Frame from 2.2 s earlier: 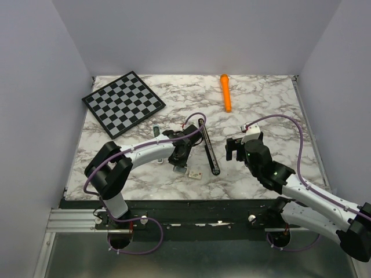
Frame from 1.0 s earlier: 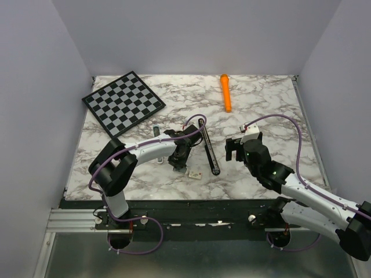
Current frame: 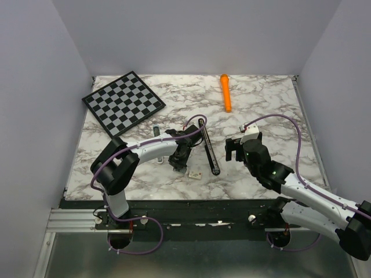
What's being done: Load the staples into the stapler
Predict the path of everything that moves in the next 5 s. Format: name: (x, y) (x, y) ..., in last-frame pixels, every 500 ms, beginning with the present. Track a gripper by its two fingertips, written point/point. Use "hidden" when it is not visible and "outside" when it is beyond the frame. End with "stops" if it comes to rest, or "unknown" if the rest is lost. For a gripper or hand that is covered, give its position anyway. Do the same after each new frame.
robot's left gripper: (177, 168)/(179, 168) (179, 163)/(181, 163) (162, 149)/(163, 149) (157, 145)/(158, 145) (157, 150)/(159, 150) stops

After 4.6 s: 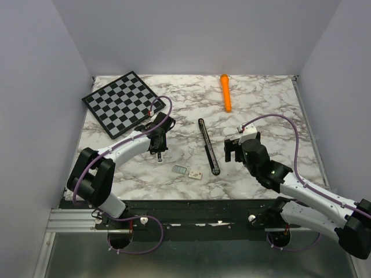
robot's left gripper: (159, 149)/(160, 149) (158, 150)/(160, 150) (158, 151)/(160, 151) (158, 151)/(160, 151) (157, 152)/(161, 152) (151, 145)/(166, 143) (143, 126)/(162, 121) (131, 128)/(149, 121) (119, 137)/(138, 128) (120, 137)/(139, 128) (130, 130)/(148, 123)
robot's right gripper: (225, 147)/(245, 142) (225, 147)/(245, 142) (225, 147)/(245, 142) (225, 147)/(244, 142) (225, 147)/(244, 142) (223, 146)/(243, 141) (209, 148)/(226, 141) (176, 160)/(190, 150) (153, 164)/(167, 153) (157, 162)/(170, 153) (168, 160)/(177, 151)

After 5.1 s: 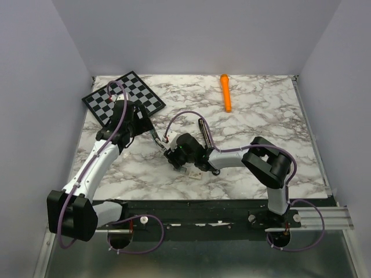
small light blue stapler: (161, 143) (161, 143) (161, 143) (160, 143) (159, 144) (159, 144) (161, 147) (164, 148) (167, 149) stops
robot's left gripper: (132, 129)/(150, 123) (133, 127)/(150, 120) (136, 126)/(152, 119) (142, 126)/(155, 119) (144, 133)/(153, 129) (146, 134)/(151, 131) (151, 140)/(157, 137) (158, 144)/(164, 142) (170, 143)/(170, 143) (157, 145)/(160, 143) (129, 143)/(147, 134)
robot's right gripper: (169, 161)/(176, 152) (167, 160)/(172, 152) (167, 155)/(170, 151) (168, 153)/(170, 151) (168, 153)/(170, 152) (168, 154)/(170, 152) (169, 154)/(171, 152) (170, 154)/(171, 152) (171, 155)/(173, 153) (170, 158)/(177, 149) (169, 154)/(176, 143)

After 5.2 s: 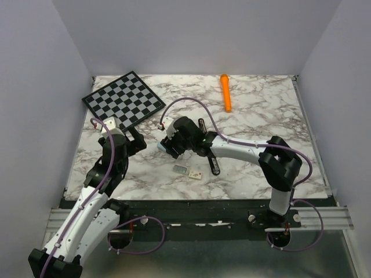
small light blue stapler: (167, 149) (167, 149) (167, 149) (173, 145) (183, 139) hidden hidden hidden (187, 137) hidden hidden
small grey staple tray: (180, 170) (180, 170) (180, 170) (180, 170) (180, 170) (180, 170) (180, 170) (178, 171) (173, 172) stops
robot's left gripper: (123, 142)/(141, 135) (122, 142)/(141, 137) (122, 141)/(141, 136) (122, 141)/(142, 136) (122, 141)/(141, 136) (122, 141)/(141, 135) (122, 125)/(142, 121) (120, 123)/(140, 118) (120, 122)/(140, 118) (119, 123)/(139, 117) (117, 123)/(137, 117)
robot's right gripper: (167, 153)/(173, 142) (171, 156)/(174, 151) (172, 156)/(175, 152) (173, 156)/(176, 152) (186, 144)/(190, 142) (189, 145)/(200, 139) (179, 161)/(188, 152) (172, 174)/(178, 164) (173, 175)/(179, 164) (174, 166)/(179, 159) (174, 167)/(177, 164)

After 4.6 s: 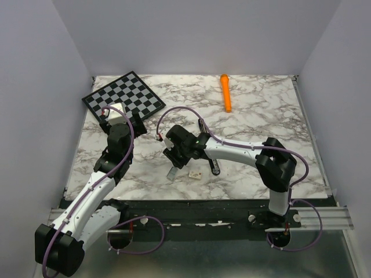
robot's left gripper: (118, 123)/(138, 117) (116, 123)/(137, 117) (116, 123)/(137, 117) (116, 123)/(137, 117) (114, 124)/(134, 117) (106, 130)/(126, 120) stops
robot's right gripper: (174, 166)/(178, 161) (174, 167)/(176, 164) (177, 166)/(177, 166) (184, 159)/(184, 159) (175, 162)/(178, 158) (174, 168)/(178, 165) (173, 168)/(177, 165) (173, 169)/(176, 167) (171, 171)/(174, 168) (171, 173)/(173, 170) (171, 170)/(172, 168)

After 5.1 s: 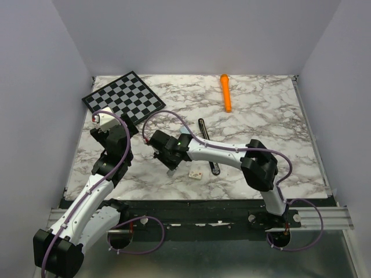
robot's right gripper: (170, 167)/(171, 166) (194, 152)/(196, 151) (216, 156)/(217, 155) stops

